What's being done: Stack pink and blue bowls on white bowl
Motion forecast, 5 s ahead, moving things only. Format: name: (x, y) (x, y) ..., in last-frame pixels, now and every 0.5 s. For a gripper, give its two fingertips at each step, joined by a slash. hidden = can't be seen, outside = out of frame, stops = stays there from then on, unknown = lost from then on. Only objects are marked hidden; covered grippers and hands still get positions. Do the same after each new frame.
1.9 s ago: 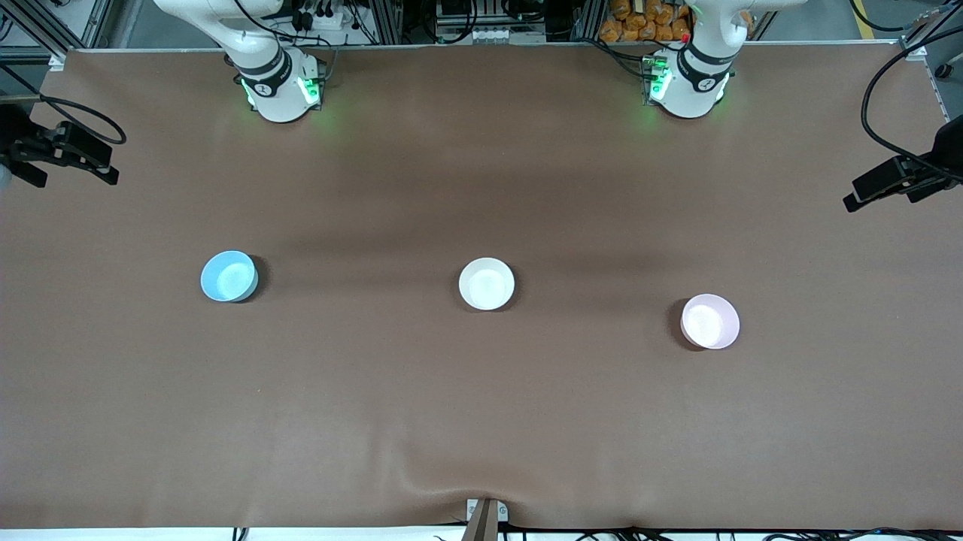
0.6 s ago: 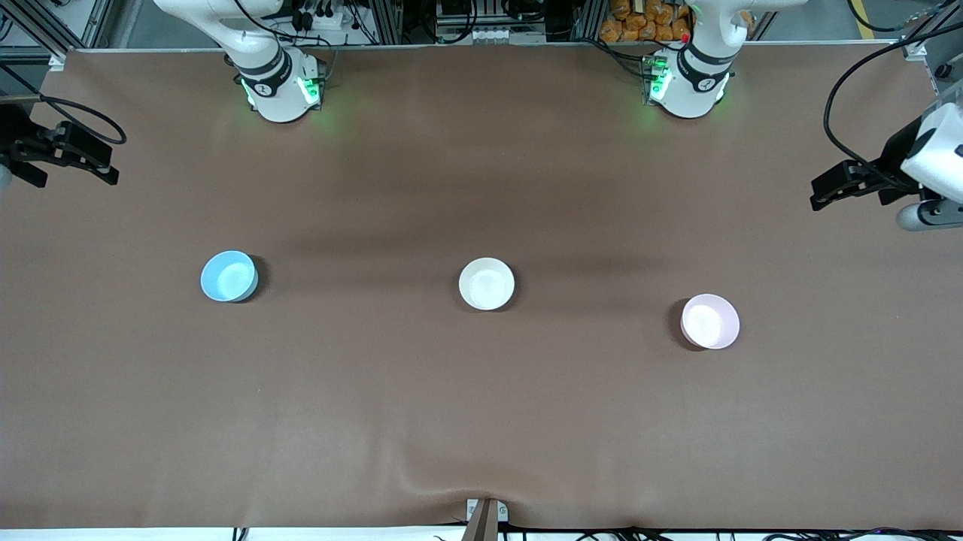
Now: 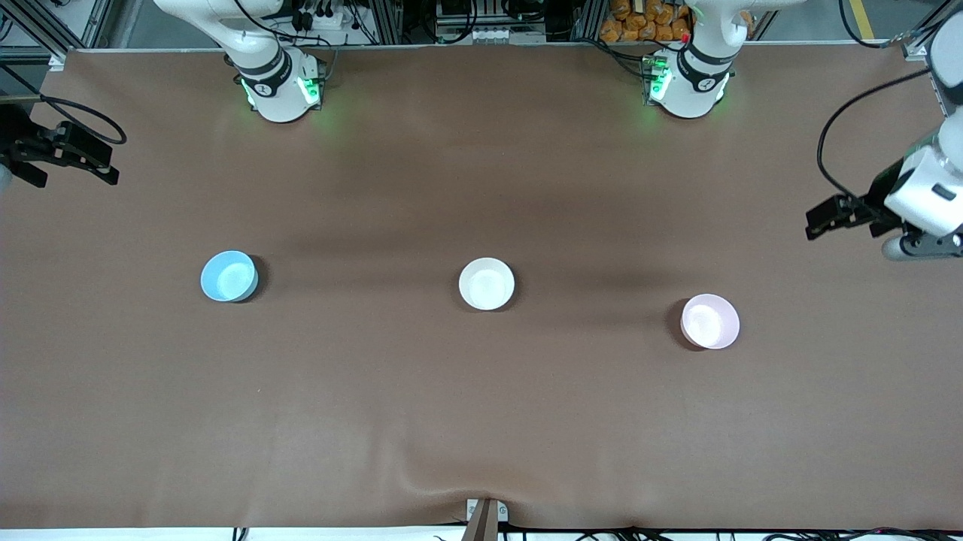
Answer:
pink bowl: (710, 322) (710, 322) (710, 322) (710, 322) (711, 322) (706, 325) (672, 326) (632, 324) (594, 317) (557, 311) (521, 305)
robot's left gripper: (812, 237)/(870, 233) (785, 285)/(833, 281) (752, 314)/(794, 311) (730, 323)/(758, 322) (732, 323)/(742, 323) (732, 326)/(733, 326) (692, 324)/(693, 324) (663, 324)/(664, 324) (628, 318)/(630, 318) (582, 308)/(584, 307) (539, 304)/(540, 304)

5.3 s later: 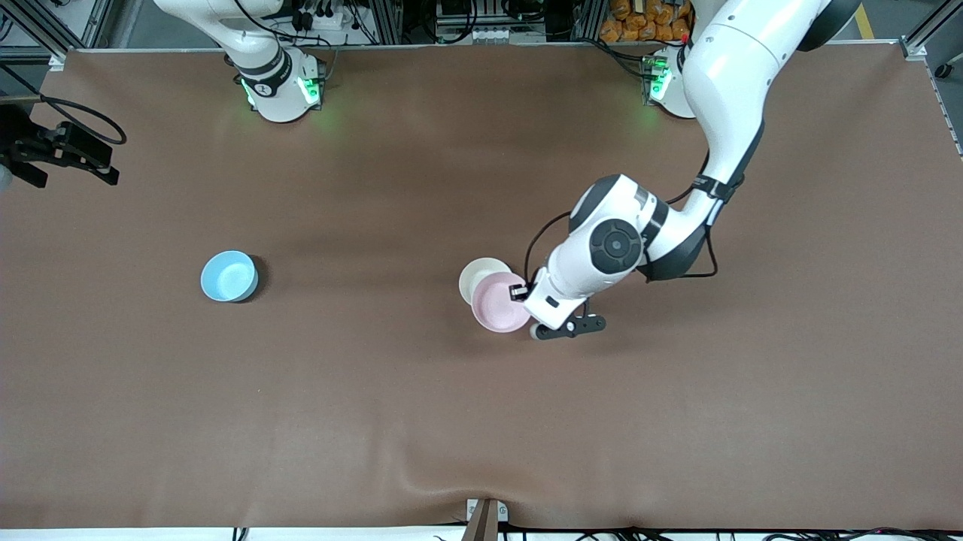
pink bowl: (503, 302) (489, 291) (485, 278) (486, 272) (488, 275) stops
robot's left gripper: (527, 297)/(528, 297) (512, 288)/(513, 288) (507, 271)/(508, 271) (513, 268)/(514, 268) (513, 269)/(514, 269) (510, 271)/(512, 271) (514, 279)/(542, 273) (647, 299)/(694, 284) (753, 254)/(808, 238) (829, 228)/(887, 217) (819, 209)/(877, 200)
robot's right gripper: (48, 181)/(114, 179) (48, 181)/(114, 179) (48, 181)/(114, 179) (48, 181)/(114, 179) (48, 182)/(114, 179) (50, 182)/(116, 179) (50, 182)/(116, 179) (59, 195)/(122, 193) (92, 237)/(149, 236) (134, 264)/(181, 264) (158, 276)/(200, 272)

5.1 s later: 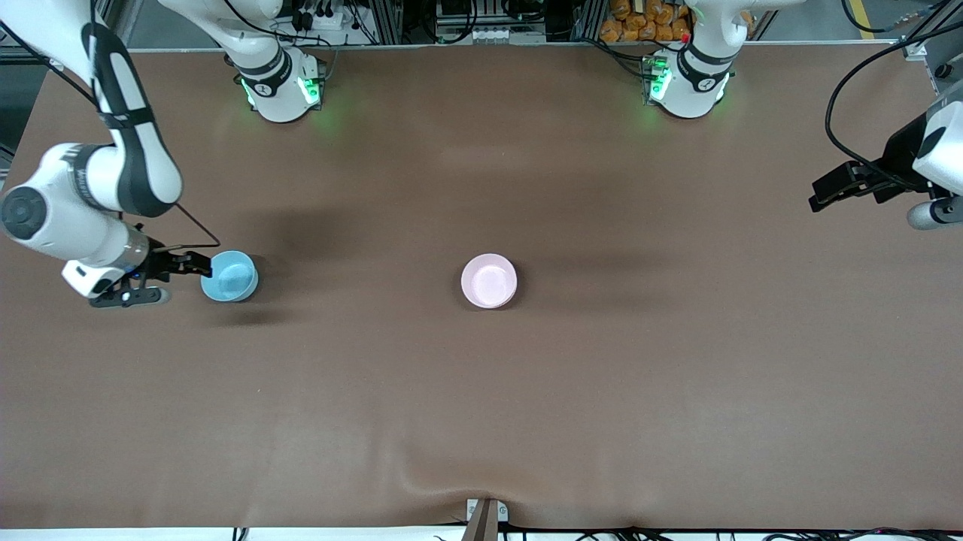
blue bowl: (229, 277) (229, 277) (229, 277) (248, 276) (316, 272) (384, 269) (446, 270) (483, 274) (487, 278) stops
robot's left gripper: (815, 206)/(874, 197) (806, 193)/(866, 187) (810, 173)/(871, 169) (810, 172)/(871, 168) (809, 172)/(871, 168) (812, 171)/(874, 167) (812, 176)/(873, 173) stops
robot's right gripper: (166, 277)/(207, 273) (175, 275)/(203, 271) (195, 278)/(210, 276) (206, 276)/(206, 276) (247, 273)/(248, 273) (338, 267)/(339, 267) (437, 254)/(438, 254) (457, 265)/(458, 265) (467, 268)/(468, 268) (462, 271)/(463, 271) (456, 272)/(474, 280)

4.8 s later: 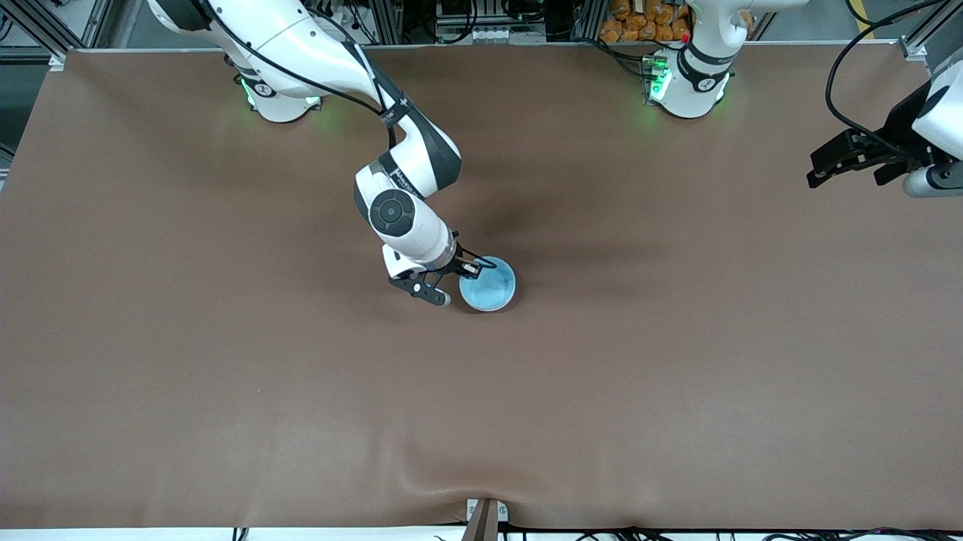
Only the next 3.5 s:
robot's left gripper: (813, 183)/(874, 180) (812, 183)/(874, 180) (816, 170)/(878, 166) stops
robot's right gripper: (459, 271)/(467, 274) (432, 299)/(465, 316) (328, 358)/(362, 379) (206, 325)/(248, 346) (100, 253)/(155, 264) (78, 182)/(139, 190) (59, 175)/(123, 182) (61, 170)/(126, 177)

